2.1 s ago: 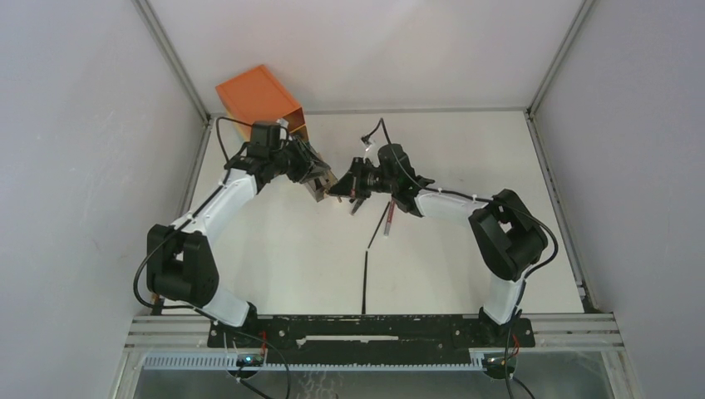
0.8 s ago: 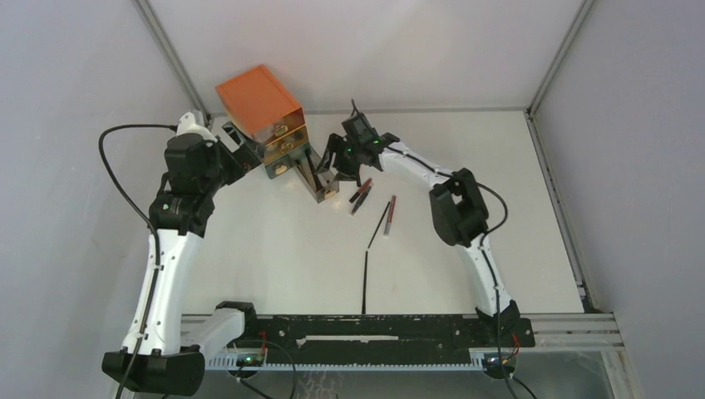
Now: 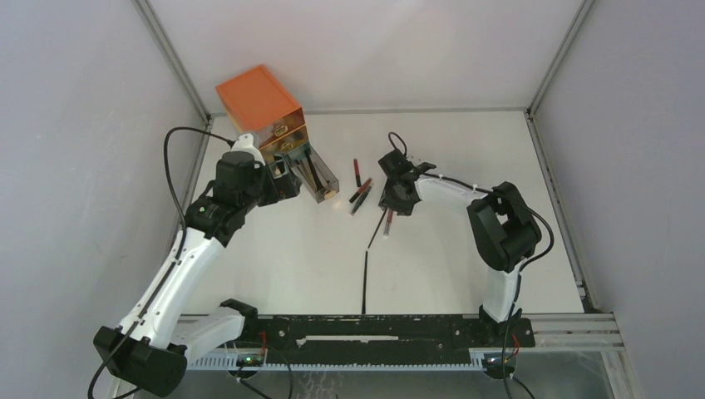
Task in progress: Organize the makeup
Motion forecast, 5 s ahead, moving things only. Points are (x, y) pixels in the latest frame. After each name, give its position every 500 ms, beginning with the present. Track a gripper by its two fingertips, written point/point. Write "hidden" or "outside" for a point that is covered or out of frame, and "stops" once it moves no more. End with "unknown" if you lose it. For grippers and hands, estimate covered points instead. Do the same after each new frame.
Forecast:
pink lip gloss with silver cap: (390, 216) (392, 218) (387, 212) (362, 189) (320, 155) (318, 165) (316, 173) stops
thin black eyeliner brush: (379, 225) (379, 225) (379, 225) (379, 225) (379, 225) (379, 225) (379, 225) (379, 225) (377, 225) (369, 219) (343, 191)
robot's left gripper: (269, 188)/(299, 180) (269, 188)/(299, 180) (270, 190)/(299, 182) (253, 189)/(283, 178) (244, 198)/(274, 186) (243, 200)/(273, 187) (259, 203)/(288, 193) (266, 206)/(294, 198) (266, 206)/(295, 198) (265, 208)/(294, 200) (261, 208)/(290, 200)
robot's right gripper: (386, 207)/(400, 212) (392, 214)/(398, 216) (395, 216)/(395, 216) (361, 183)/(361, 183) (321, 159)/(321, 159) (309, 163)/(323, 162) (359, 180)/(375, 182) (382, 207)/(393, 211) (383, 212)/(386, 213) (377, 210)/(377, 210) (335, 165)/(335, 165)

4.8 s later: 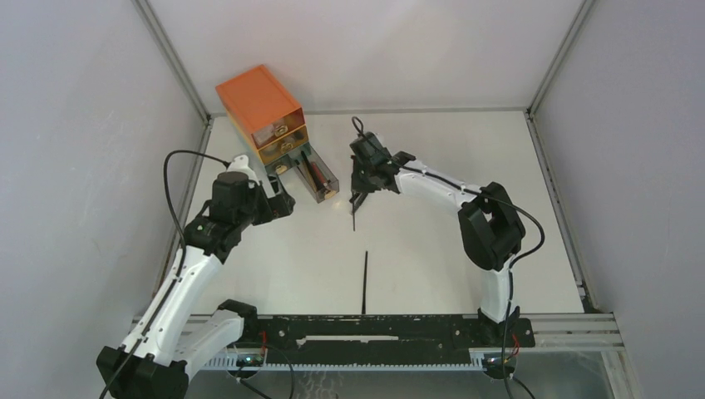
thin black eyeliner brush: (354, 205) (319, 158) (315, 161) (316, 168) (316, 172) (316, 172) (316, 172) (316, 172) hidden (316, 172) (316, 172)
long black makeup brush: (365, 282) (365, 282) (365, 282) (365, 282) (365, 282) (365, 282) (365, 282) (357, 276) (344, 225) (312, 167) (316, 169)
robot's left gripper: (263, 208)/(292, 200) (254, 210)/(284, 201) (249, 211)/(280, 201) (253, 212)/(283, 203) (311, 237)/(338, 241) (348, 268)/(370, 276) (360, 274)/(373, 279) (363, 274)/(363, 274) (347, 231)/(347, 231) (313, 162)/(313, 162) (310, 165)/(310, 165)
robot's right gripper: (354, 189)/(354, 189) (320, 150)/(320, 150) (314, 150)/(314, 150) (310, 158)/(325, 154) (390, 186)/(408, 188) (404, 213)/(421, 218) (417, 212)/(434, 218) (419, 212)/(436, 218) (426, 205)/(442, 212) (430, 206)/(446, 212) (433, 206)/(449, 213)

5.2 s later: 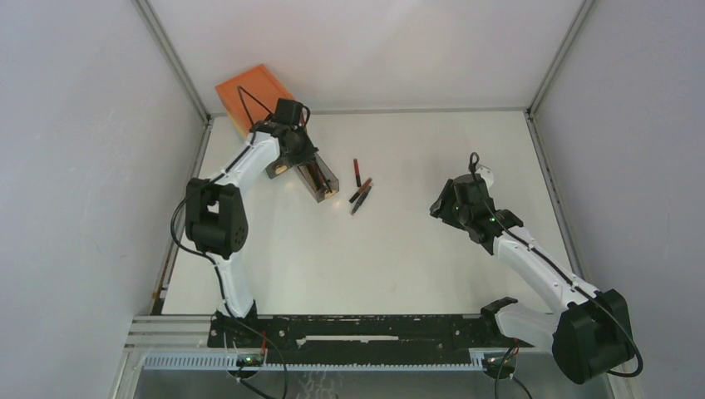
robot's left gripper: (315, 161)/(315, 161) (311, 159)/(320, 154) (341, 156)/(343, 155) (349, 179)/(351, 179) (342, 180)/(344, 180) (327, 169)/(329, 169) (343, 170)/(346, 170) (334, 177)/(336, 177) (333, 174)/(334, 174) (321, 174)/(321, 174) (312, 171)/(312, 171)
robot's right gripper: (433, 207)/(449, 214) (434, 209)/(450, 216) (433, 209)/(448, 216) (430, 210)/(445, 217) (428, 211)/(443, 217) (421, 213)/(435, 219) (406, 214)/(421, 219) (413, 212)/(428, 217) (410, 213)/(425, 219) stops

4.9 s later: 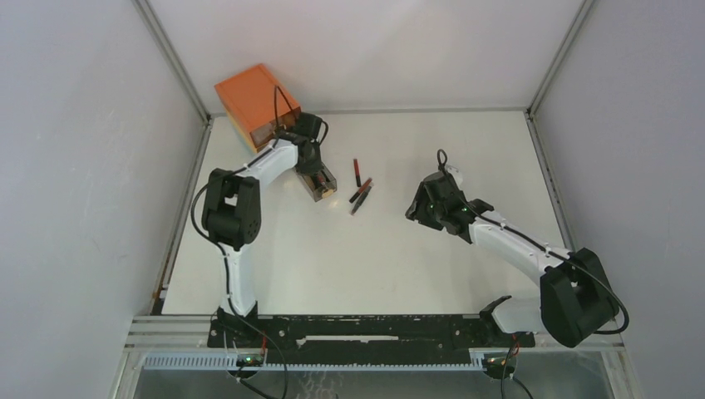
dark grey makeup pencil: (361, 199) (361, 199) (361, 199) (350, 180) (339, 161) (323, 164) (315, 175) hidden hidden hidden hidden
orange-red lip gloss with black cap: (360, 190) (360, 190) hidden hidden (359, 190) (359, 190) (359, 190) (359, 190) (359, 190) (361, 195) (357, 174)
robot's left gripper: (314, 173)/(314, 173) (346, 164)/(349, 164) (356, 200)/(368, 204) (360, 206)/(363, 207) (361, 185)/(364, 186) (312, 167)/(314, 165) (311, 169)/(326, 162) (362, 175)/(376, 178) (356, 186)/(368, 190) (361, 199)/(363, 199) (358, 175)/(360, 175)
robot's right gripper: (407, 213)/(422, 219) (396, 199)/(411, 205) (440, 194)/(457, 204) (440, 198)/(457, 208) (438, 196)/(454, 206) (437, 196)/(453, 205) (437, 197)/(453, 206) (439, 201)/(455, 210) stops

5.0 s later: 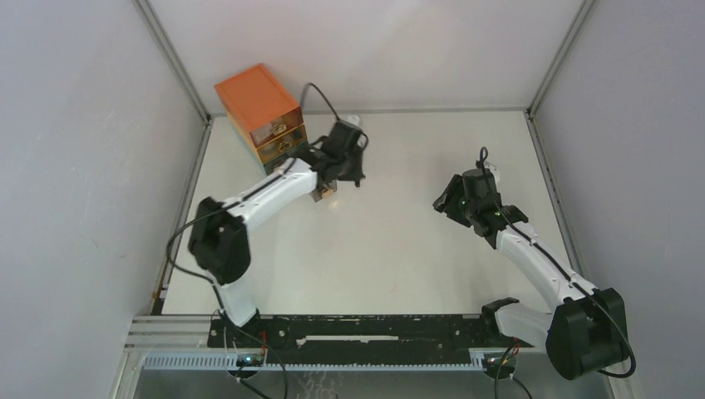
orange-red lip gloss with black cap: (357, 173) (310, 164) (314, 173) hidden hidden hidden (314, 173) (314, 173) hidden hidden hidden
red lip gloss with black cap: (356, 173) (356, 173) (356, 173) (356, 173) (356, 173) (358, 171) (321, 147) (313, 166) hidden hidden hidden
robot's left gripper: (357, 173)/(359, 173) (310, 158)/(311, 157) (307, 164)/(319, 157) (348, 160)/(364, 158) (351, 179)/(361, 178) (358, 177)/(360, 177) (321, 142)/(323, 141) (308, 171)/(322, 162) (341, 174)/(358, 175) (333, 197)/(347, 204) (319, 166)/(333, 171)

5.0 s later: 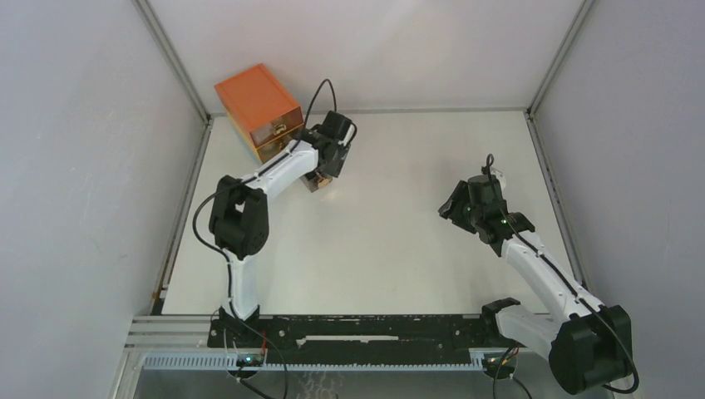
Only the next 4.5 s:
clear drawer with gold knob: (311, 168) (311, 168) (310, 167) (304, 161) (296, 153) stops
robot's left gripper: (318, 167)/(332, 172) (278, 114)/(296, 114) (246, 118)/(261, 112) (250, 118)/(265, 113) (254, 116)/(269, 112) (259, 116)/(273, 111) (266, 116)/(280, 111) (267, 116)/(286, 111) (253, 108)/(284, 104) (242, 166)/(273, 165)
robot's right gripper: (441, 209)/(457, 218) (373, 206)/(385, 208) (331, 190)/(333, 190) (312, 172)/(313, 173) (298, 153)/(299, 153) (314, 166)/(314, 166) (310, 151)/(310, 151) (320, 161)/(321, 162) (406, 117)/(432, 126) (492, 171)/(524, 185)

